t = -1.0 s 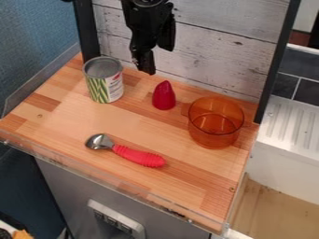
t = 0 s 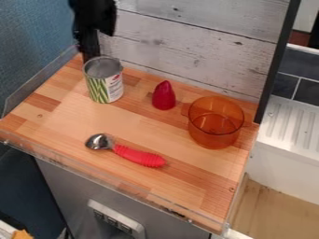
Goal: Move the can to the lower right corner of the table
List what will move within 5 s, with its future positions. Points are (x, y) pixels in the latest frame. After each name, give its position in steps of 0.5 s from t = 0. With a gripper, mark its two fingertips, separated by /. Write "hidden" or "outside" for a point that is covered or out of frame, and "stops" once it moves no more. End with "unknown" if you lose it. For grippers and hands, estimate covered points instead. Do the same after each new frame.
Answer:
green bean can: (104, 80) (104, 80) (104, 80) (104, 80) (107, 86) (112, 97) (118, 108) (133, 118) (154, 127) (172, 138) (178, 154)
red-handled spoon: (125, 151) (125, 151) (125, 151) (125, 151) (125, 151) (125, 151) (125, 151) (125, 151) (125, 152) (127, 151) (136, 149)
black robot gripper: (89, 54)/(108, 35) (72, 56)/(94, 39) (73, 64)/(96, 48) (80, 76)/(103, 61) (83, 86)/(109, 71) (89, 97)/(116, 82) (94, 108)/(123, 93) (109, 117)/(139, 101) (129, 124)/(160, 108) (146, 133)/(179, 117) (152, 147)/(186, 132)

